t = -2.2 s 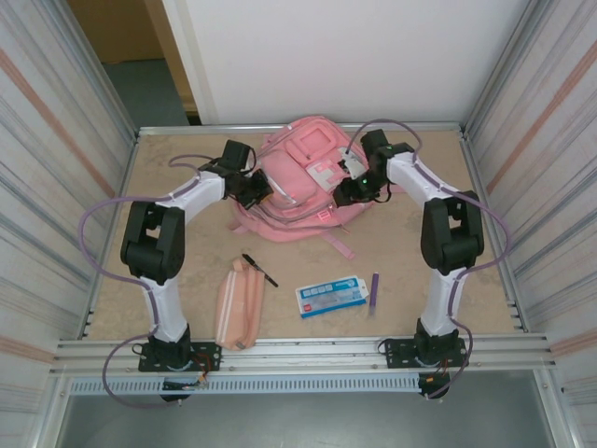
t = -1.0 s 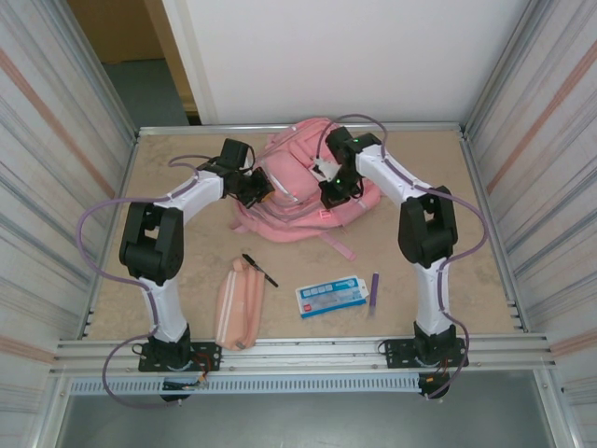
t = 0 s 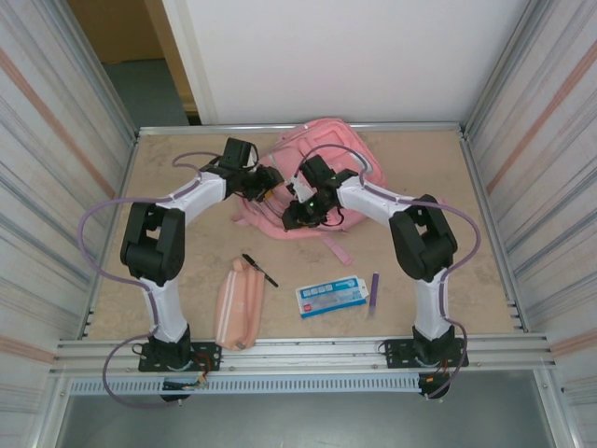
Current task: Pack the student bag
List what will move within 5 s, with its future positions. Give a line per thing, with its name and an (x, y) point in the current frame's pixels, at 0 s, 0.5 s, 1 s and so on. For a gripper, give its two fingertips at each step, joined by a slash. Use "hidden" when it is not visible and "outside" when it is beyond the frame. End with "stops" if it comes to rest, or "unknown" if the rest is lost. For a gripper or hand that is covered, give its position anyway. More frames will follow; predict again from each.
pink backpack: (314, 181) (313, 181) (314, 180) (314, 180) (314, 180) (316, 181) (319, 182) (322, 183) (323, 184) stops
robot's left gripper: (277, 189)/(285, 181) (281, 207)/(292, 203) (281, 224)/(293, 224) (285, 223)/(295, 225) (287, 223)/(294, 226) (291, 225)/(291, 225) (300, 217)/(300, 217) (308, 222)/(308, 222) (308, 225)/(308, 225) (266, 205)/(267, 205) (287, 220)/(287, 220)
robot's right gripper: (284, 227)/(292, 227) (308, 216)/(318, 214) (318, 215)/(329, 213) (323, 209)/(334, 206) (331, 202)/(342, 200) (332, 201)/(343, 200) (328, 215)/(342, 222) (319, 209)/(328, 224) (318, 217)/(318, 217) (331, 215)/(331, 215) (354, 196)/(361, 207)

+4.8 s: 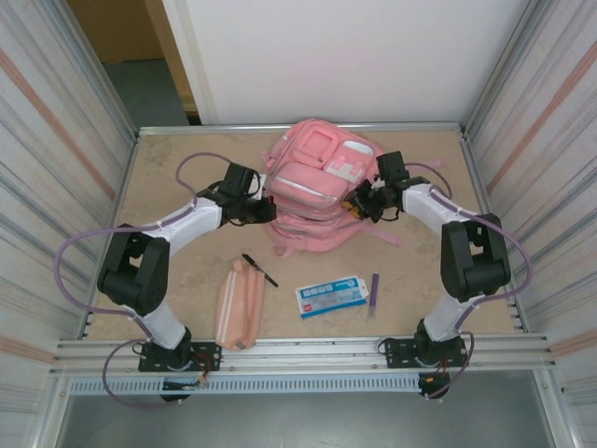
pink backpack: (323, 186) (330, 189) (338, 191) (336, 192) (330, 196) (324, 197) (321, 198) (320, 198) (314, 200) stops
robot's left gripper: (277, 212)/(277, 212) (301, 221)/(301, 221) (325, 225)/(326, 225) (296, 217)/(296, 217) (300, 228)/(310, 229) (319, 240)/(331, 242) (325, 237)/(326, 237) (322, 238)/(331, 238) (315, 236)/(318, 236) (309, 234)/(311, 234) (274, 223)/(275, 223)
robot's right gripper: (344, 204)/(348, 209) (343, 202)/(353, 218) (333, 220)/(340, 231) (337, 222)/(337, 222) (339, 221)/(339, 222) (333, 222)/(333, 223) (330, 222)/(330, 223) (328, 222)/(328, 223) (320, 224)/(320, 225) (323, 222)/(323, 223) (325, 218)/(326, 219)

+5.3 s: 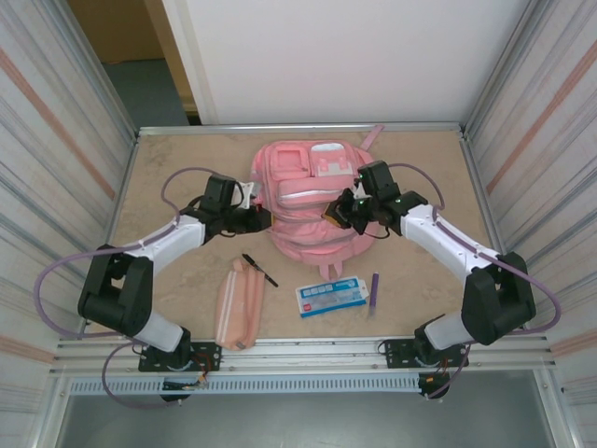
robot's left gripper: (272, 218)/(273, 218) (273, 215)/(274, 215) (287, 227)/(296, 230) (295, 229)/(304, 233) (297, 230)/(297, 230) (284, 220)/(285, 220) (267, 205)/(267, 205) (249, 196)/(261, 195) (308, 228)/(319, 237) (324, 217)/(334, 232) (325, 218)/(325, 218)
robot's right gripper: (326, 216)/(326, 216) (349, 213)/(350, 213) (349, 212)/(350, 213) (349, 212)/(350, 212) (350, 211)/(350, 212) (350, 213)/(350, 213) (342, 214)/(342, 214) (339, 222)/(347, 225) (355, 225)/(369, 232) (372, 224)/(386, 235) (375, 226)/(388, 237)

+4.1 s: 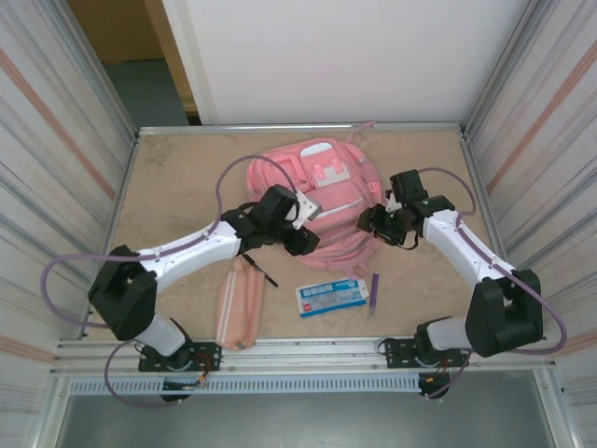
pink backpack: (317, 201) (313, 196) (309, 192) (302, 187) (294, 187) (287, 187) stops
blue and white stationery pack: (331, 296) (331, 296) (331, 296) (331, 296) (331, 296) (331, 296) (331, 296) (329, 294) (325, 292) (321, 289) (319, 290)
robot's left gripper: (308, 231)/(319, 240) (326, 219)/(335, 235) (323, 212)/(324, 212) (290, 154)/(290, 155) (289, 184)/(289, 184) (299, 214)/(309, 227) (312, 273)/(323, 284) (311, 289)/(323, 298) (302, 283)/(317, 290) (310, 290)/(317, 293) (310, 290)/(316, 292)
robot's right gripper: (359, 227)/(372, 235) (376, 225)/(390, 236) (374, 227)/(386, 238) (335, 258)/(351, 258) (331, 283)/(349, 287) (331, 295)/(346, 307) (336, 299)/(347, 310) (336, 293)/(346, 305) (334, 293)/(343, 300) (325, 287)/(331, 291) (322, 290)/(326, 292)

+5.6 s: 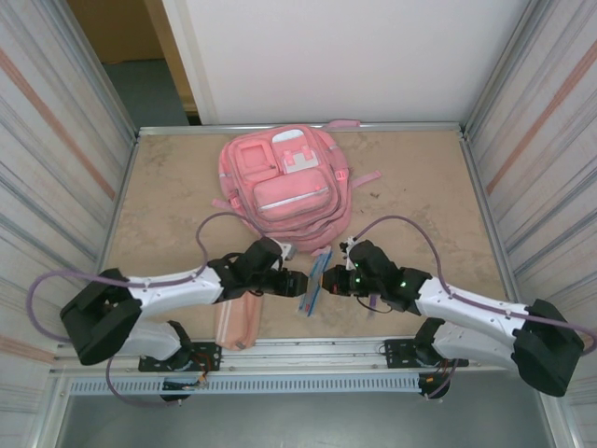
blue and white stationery pack: (315, 282) (312, 275) (316, 273) (317, 275) (317, 278) (317, 281) (322, 272) (362, 242) (374, 237) (370, 243) hidden
robot's left gripper: (296, 282)/(310, 285) (289, 281)/(300, 284) (287, 285)/(299, 287) (298, 291)/(310, 292) (305, 288)/(315, 288) (308, 289)/(313, 289) (301, 278)/(308, 279) (273, 219)/(296, 236) (281, 199)/(302, 219) (297, 207)/(297, 207) (285, 171)/(285, 171)
robot's right gripper: (320, 283)/(320, 283) (315, 279)/(315, 279) (326, 268)/(327, 268) (328, 275)/(333, 275) (324, 279)/(331, 281) (316, 279)/(320, 280) (321, 273)/(321, 273) (368, 233)/(368, 233) (376, 235)/(376, 235) (374, 239)/(374, 239) (336, 234)/(336, 234)

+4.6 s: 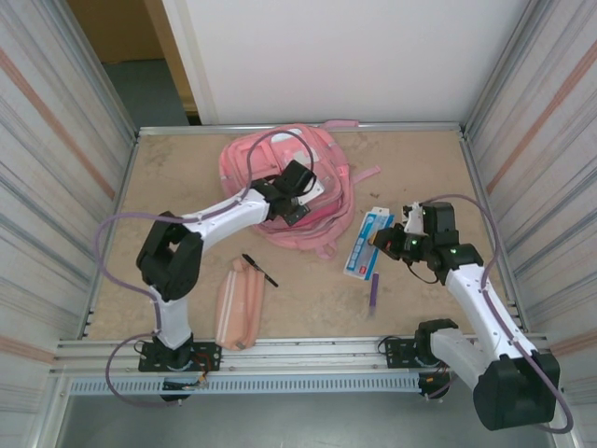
pink backpack: (289, 186) (286, 191) (283, 196) (279, 195) stops
robot's left gripper: (298, 202)/(298, 203) (282, 169)/(282, 169) (290, 171)/(290, 171) (285, 160)/(286, 160) (276, 152)/(276, 152) (279, 152)/(280, 152) (271, 156)/(272, 156) (269, 169)/(274, 168) (236, 221)/(250, 218) (222, 285)/(236, 280) (226, 287)/(237, 283)
robot's right gripper: (371, 240)/(371, 241) (324, 221)/(325, 222) (299, 188)/(299, 188) (276, 176)/(276, 177) (264, 180)/(264, 180) (255, 174)/(259, 181) (272, 177)/(280, 185) (294, 193)/(302, 199) (322, 241)/(334, 244) (267, 306)/(281, 309) (243, 303)/(256, 309)

